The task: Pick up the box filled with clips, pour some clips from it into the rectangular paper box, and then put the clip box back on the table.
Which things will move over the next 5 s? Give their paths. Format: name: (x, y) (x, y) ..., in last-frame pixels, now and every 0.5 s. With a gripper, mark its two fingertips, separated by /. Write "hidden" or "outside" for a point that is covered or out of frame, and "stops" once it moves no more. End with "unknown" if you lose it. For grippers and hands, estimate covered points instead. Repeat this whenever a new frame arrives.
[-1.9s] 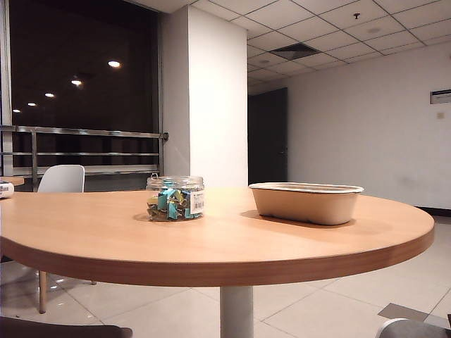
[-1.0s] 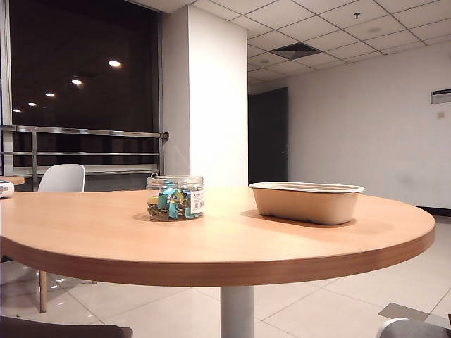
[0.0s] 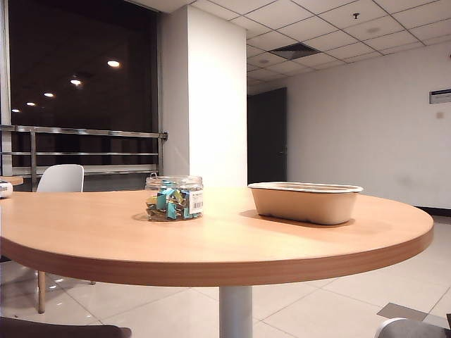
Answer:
clear plastic jar of clips: (174, 199) (174, 199) (174, 199) (174, 199) (172, 198) (172, 198) (172, 198) (165, 198) (164, 198) (163, 198) (163, 194)
robot's left gripper: outside outside (97, 42)/(100, 40) (119, 80)/(122, 79) (128, 109)/(130, 107) (135, 130)/(137, 129) (131, 164)/(158, 150) (126, 173)/(155, 165) (124, 195)/(153, 188) (136, 205)/(151, 202) (143, 204)/(148, 203)
robot's right gripper: outside outside outside outside outside (339, 26)/(340, 26) (337, 28)/(338, 29) stops

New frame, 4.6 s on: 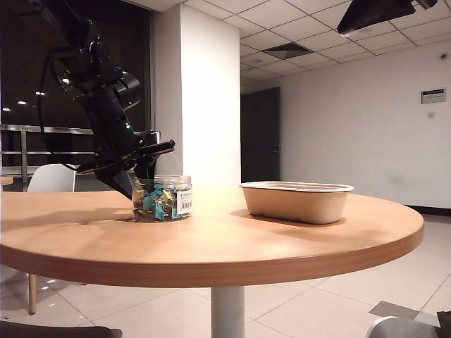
clear plastic jar of clips: (162, 199) (164, 192) (166, 186) (189, 170) (223, 149) (253, 130) (251, 136) (234, 129) stops
robot's left gripper: (139, 205)/(154, 202) (143, 204)/(148, 203) (147, 203)/(150, 202) (164, 158)/(168, 157) (204, 126)/(207, 125) (233, 136)/(236, 136) (230, 141)/(233, 141) (214, 133)/(217, 132) stops
robot's right gripper: (338, 31)/(339, 31) (338, 31)/(339, 31) (338, 31)/(339, 31) (338, 31)/(339, 31) (338, 31)/(339, 31) (345, 42)/(345, 42) (336, 129)/(346, 131) (326, 167)/(340, 170) (327, 186)/(336, 187) (321, 191)/(325, 192) (321, 192)/(321, 192)

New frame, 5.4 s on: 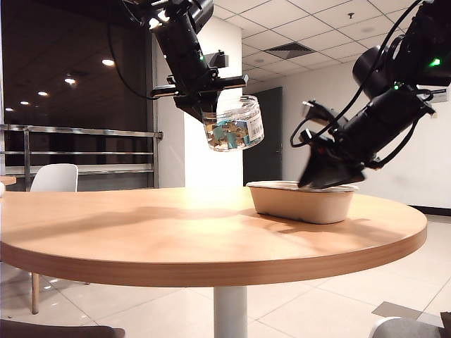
clear plastic jar of clips: (233, 124) (233, 124) (233, 124) (233, 124) (233, 124) (233, 124) (228, 121) (219, 123) (216, 125) (221, 123) (231, 127)
brown rectangular paper box: (302, 201) (302, 201) (301, 201) (301, 201) (288, 201) (266, 202) (243, 206) (232, 208) (233, 208) (235, 208) (237, 208)
robot's left gripper: (213, 129)/(216, 128) (213, 129)/(216, 129) (213, 129)/(216, 129) (213, 129)/(216, 129) (213, 129)/(216, 129) (213, 129)/(216, 129) (210, 122)/(213, 122) (198, 126)/(202, 126) (196, 127)/(199, 127) (199, 125)/(202, 125) (211, 135)/(214, 135)
robot's right gripper: (300, 187)/(307, 189) (320, 156)/(337, 159) (332, 177)/(350, 180) (327, 189)/(345, 193) (314, 194)/(324, 196) (298, 194)/(302, 195) (272, 195)/(275, 196) (264, 190)/(278, 195) (262, 154)/(278, 160) (274, 118)/(290, 122) (281, 113)/(297, 116)

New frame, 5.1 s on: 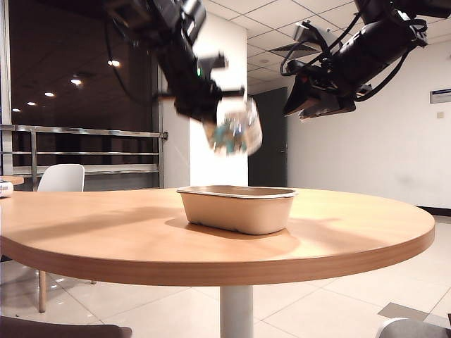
clear plastic jar of clips: (233, 127) (231, 129) (233, 137) (238, 150) (233, 146) (233, 147) (232, 144) (234, 124) (234, 123) (234, 121) (235, 112)
robot's left gripper: (214, 125)/(217, 125) (213, 125)/(216, 126) (209, 131)/(213, 131) (218, 141)/(221, 142) (208, 135)/(212, 135) (215, 127)/(219, 129) (217, 123)/(220, 125) (221, 88)/(224, 91) (221, 98)/(224, 100) (222, 94)/(225, 97) (222, 82)/(224, 85)
robot's right gripper: (283, 112)/(299, 116) (291, 108)/(307, 112) (292, 104)/(305, 107) (289, 101)/(302, 104) (289, 101)/(302, 104) (286, 99)/(299, 103) (285, 99)/(298, 102) (285, 97)/(298, 100) (262, 110)/(265, 111) (255, 95)/(266, 100) (248, 98)/(272, 109)

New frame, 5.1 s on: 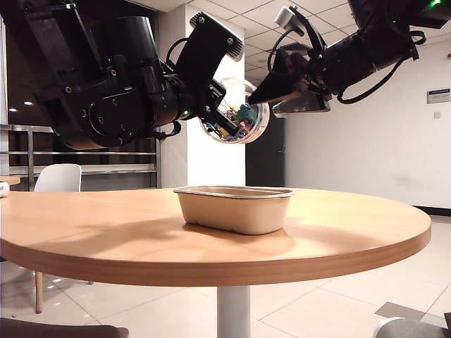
clear plastic jar of clips: (235, 111) (237, 111) (234, 121) (230, 122) (228, 122) (225, 120) (229, 121) (235, 122) (231, 127) (198, 156) (203, 144)
brown rectangular paper box: (234, 208) (234, 208) (233, 208) (233, 208) (233, 208) (233, 208) (233, 208) (232, 208) (231, 208) (229, 207) (225, 208)
pink binder clip: hidden hidden hidden hidden hidden hidden hidden hidden hidden (163, 223) (130, 244)
robot's left gripper: (222, 82)/(225, 85) (226, 81)/(229, 84) (225, 92)/(227, 94) (216, 94)/(220, 97) (214, 96)/(217, 98) (213, 95)/(216, 98) (214, 97)/(217, 99) (213, 106)/(216, 108) (210, 110)/(214, 110) (185, 143)/(188, 144) (187, 131)/(190, 132)
robot's right gripper: (249, 100)/(273, 110) (240, 124)/(264, 122) (241, 136)/(261, 120) (243, 138)/(263, 116) (245, 133)/(265, 112) (250, 129)/(267, 111) (244, 97)/(270, 84) (262, 88)/(265, 87) (263, 79)/(267, 79) (293, 16)/(294, 16) (286, 25)/(291, 25)

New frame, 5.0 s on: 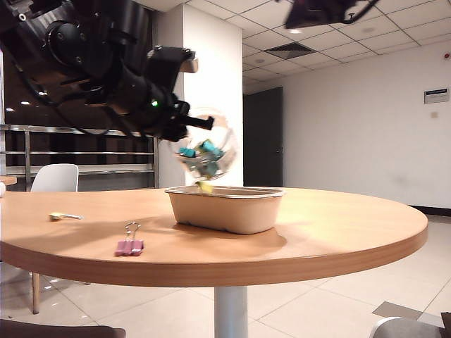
clear plastic jar of clips: (203, 144) (191, 130) (139, 106) (108, 128) (114, 177) (120, 203) stops
yellow binder clip: (62, 216) (54, 216) (54, 216) (54, 216) (53, 216) (53, 216) (52, 216) (49, 216) (44, 217) stops
yellow binder clip: (204, 187) (185, 231) stops
robot's left gripper: (188, 131)/(191, 132) (172, 122)/(175, 123) (98, 98)/(102, 98) (82, 129)/(86, 129) (90, 183)/(94, 182) (92, 189)/(119, 185) (32, 195)/(71, 193) (39, 221)/(77, 219) (36, 222)/(71, 221) (28, 224)/(62, 225) (32, 224)/(52, 225)
robot's right gripper: (287, 26)/(292, 26) (289, 39)/(289, 39) (246, 48)/(258, 55) (235, 74)/(247, 82) (235, 73)/(247, 81) (235, 74)/(247, 82) (235, 74)/(247, 82) (235, 74)/(247, 82) (235, 72)/(247, 80) (234, 68)/(246, 76) (234, 67)/(246, 75)

